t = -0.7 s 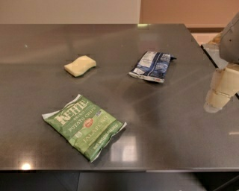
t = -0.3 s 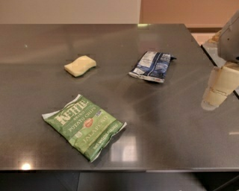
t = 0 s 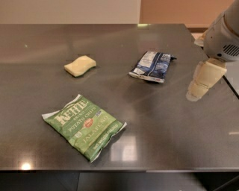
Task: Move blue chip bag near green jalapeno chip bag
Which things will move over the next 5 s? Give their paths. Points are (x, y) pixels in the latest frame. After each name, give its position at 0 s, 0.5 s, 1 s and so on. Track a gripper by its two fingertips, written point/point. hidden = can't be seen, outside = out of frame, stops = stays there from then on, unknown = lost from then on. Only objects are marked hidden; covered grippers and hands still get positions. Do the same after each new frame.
blue chip bag: (152, 67) (152, 67) (152, 67) (152, 67) (152, 67) (152, 67) (152, 66) (151, 65) (149, 65) (139, 67) (127, 72)
robot gripper: (192, 98)/(196, 43) (174, 86)/(187, 43) (160, 80)/(177, 45) (151, 78)/(171, 50) (146, 80)/(169, 57) (147, 80)/(171, 61) (150, 78)/(167, 66) (153, 75)/(161, 69) (152, 73)/(157, 68) (144, 76)/(149, 71) (135, 81)/(140, 75)

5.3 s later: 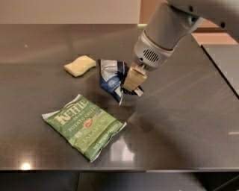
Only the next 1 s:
blue chip bag: (117, 80) (109, 94) (111, 104)
robot gripper: (127, 89)/(131, 83) (118, 102)/(123, 95) (113, 111)/(119, 104)

